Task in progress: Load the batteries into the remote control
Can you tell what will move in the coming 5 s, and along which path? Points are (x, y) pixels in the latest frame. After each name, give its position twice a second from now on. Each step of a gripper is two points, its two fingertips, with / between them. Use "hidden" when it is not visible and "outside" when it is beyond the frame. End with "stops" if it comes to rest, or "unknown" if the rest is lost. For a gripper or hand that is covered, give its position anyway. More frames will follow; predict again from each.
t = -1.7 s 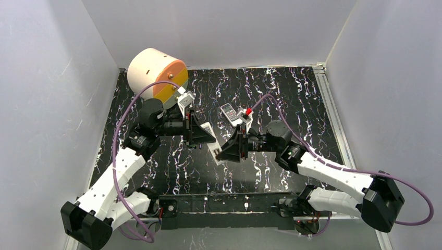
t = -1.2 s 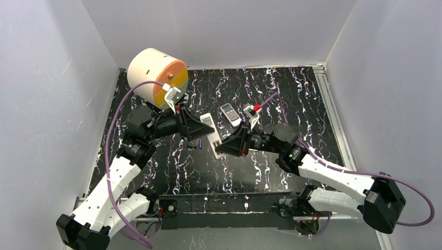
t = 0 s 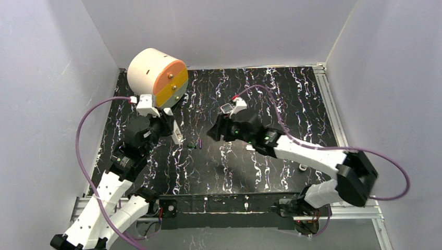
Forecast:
white remote control: (173, 126) (165, 130) (157, 134) (154, 135) (154, 135) (155, 135) (156, 135) (156, 135) (157, 134) (156, 133) (154, 132)
dark battery: (192, 146) hidden hidden hidden hidden hidden hidden hidden (231, 158) (231, 158) hidden
robot's left gripper: (169, 115)/(173, 115) (150, 120)/(155, 119) (146, 121)/(151, 120) (146, 121)/(151, 120) (146, 121)/(151, 120) (148, 122)/(153, 121) (151, 122)/(155, 121) (151, 122)/(155, 121) (153, 120)/(157, 120) (150, 120)/(154, 119) (147, 120)/(152, 119)
robot's right gripper: (208, 132)/(219, 131) (188, 142)/(198, 137) (188, 148)/(193, 143) (192, 146)/(192, 146) (196, 142)/(197, 141) (222, 150)/(223, 150) (227, 155)/(229, 154) (226, 154)/(233, 153) (249, 146)/(259, 146) (230, 149)/(241, 145) (224, 154)/(231, 152)

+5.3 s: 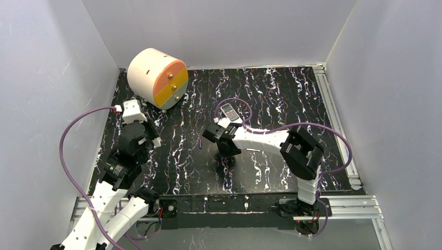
robot's right gripper: (228, 155)/(235, 153) (228, 156)/(233, 155) (230, 156)/(232, 156) (234, 156)/(234, 156) (230, 146)/(238, 153) (227, 140)/(237, 134) (227, 152)/(229, 143) (228, 155)/(229, 146) (226, 153)/(226, 152) stops

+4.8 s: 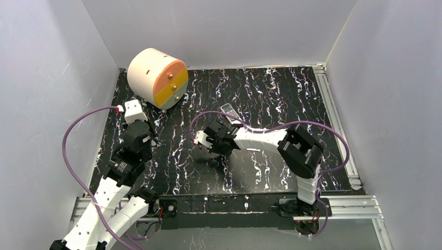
white remote control: (150, 133) (165, 130) (190, 129) (215, 130) (216, 124) (216, 121) (215, 121) (215, 119) (216, 118) (215, 116) (213, 115)
dark battery: hidden hidden hidden (230, 125) (223, 129) (219, 131) (218, 131) hidden (220, 128) stops
robot's left gripper: (142, 121)/(146, 119) (153, 119)/(158, 118) (190, 118)/(193, 118) (214, 120)/(216, 119) (218, 112)/(219, 111) (217, 110)/(218, 109) (216, 110)/(216, 109) (216, 108)/(216, 106) (215, 107)/(216, 106) (213, 104)/(214, 103) (213, 103)/(213, 102)
robot's right gripper: (224, 152)/(224, 152) (229, 149)/(229, 149) (236, 129)/(236, 129) (229, 122)/(229, 122) (221, 125)/(221, 125) (217, 126)/(217, 126) (215, 126)/(216, 125) (213, 125)/(220, 121) (214, 119)/(229, 114) (221, 118)/(230, 123) (213, 116)/(217, 123)

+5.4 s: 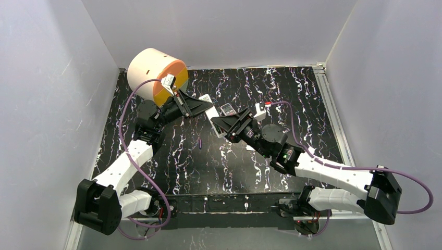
white remote control: (213, 116) (212, 116) (212, 117) (212, 117) (212, 118) (212, 118) (205, 122) (192, 129) (172, 137) (160, 142) (159, 143)
dark battery: (217, 128) (216, 128) (216, 128) (216, 129) (215, 129) (215, 129) (209, 133) (197, 140) (177, 147) (164, 152) (163, 153)
robot's left gripper: (213, 104)/(213, 104) (213, 104)/(213, 103) (212, 105)/(212, 103) (213, 106)/(213, 105) (213, 106)/(213, 105) (213, 107)/(213, 105) (212, 108)/(212, 107) (196, 117)/(198, 117) (163, 127)/(167, 127) (153, 131)/(157, 130) (154, 133)/(158, 132)
robot's right gripper: (212, 118)/(215, 124) (212, 120)/(214, 125) (211, 118)/(215, 125) (216, 120)/(219, 123) (216, 122)/(218, 124) (215, 126)/(218, 127) (215, 127)/(223, 128) (231, 124)/(244, 126) (203, 143)/(215, 142) (195, 146)/(203, 144) (199, 143)/(202, 143)

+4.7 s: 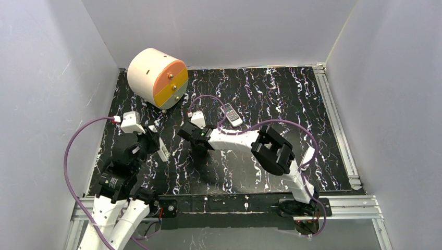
white remote control: (159, 143) (159, 142) (172, 141) (189, 140) (206, 139) stops
dark battery: (163, 153) (164, 153) (176, 151) (192, 150) (208, 148) (211, 147) stops
robot's left gripper: (154, 133)/(157, 132) (155, 132)/(159, 132) (169, 134)/(173, 134) (196, 132)/(199, 131) (205, 130)/(207, 128) stops
robot's right gripper: (198, 145)/(205, 143) (200, 143)/(201, 143) (212, 144)/(213, 144) (226, 136)/(227, 136) (219, 137)/(220, 137) (215, 143)/(216, 143) (214, 146)/(215, 145) stops

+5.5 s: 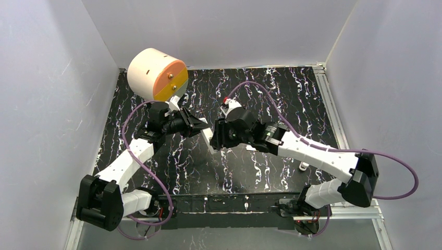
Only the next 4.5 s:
white remote control: (208, 135) (210, 128) (210, 113) (208, 113) (208, 115) (207, 114) (207, 114) (208, 118) (207, 119) (202, 124)
dark battery: (211, 144) (214, 136) (214, 120) (212, 120) (213, 121) (212, 121) (213, 124) (213, 129) (212, 130) hidden
purple battery: hidden (217, 136) (218, 119) (215, 118) (215, 120) (214, 120) (215, 122) (215, 127) (214, 129) hidden
robot's left gripper: (207, 128)/(209, 125) (208, 120)/(209, 117) (208, 105)/(207, 102) (206, 105)/(205, 101) (206, 106)/(205, 103) (205, 105)/(204, 102) (206, 102)/(206, 101) (207, 106)/(207, 105) (207, 107)/(207, 106) (201, 112)/(202, 111)
robot's right gripper: (211, 142)/(218, 141) (218, 133)/(230, 134) (219, 123)/(223, 125) (218, 118)/(219, 121) (215, 117)/(216, 121) (214, 119)/(215, 121) (217, 120)/(220, 124) (217, 127)/(220, 127) (217, 131)/(220, 131) (199, 127)/(210, 119)

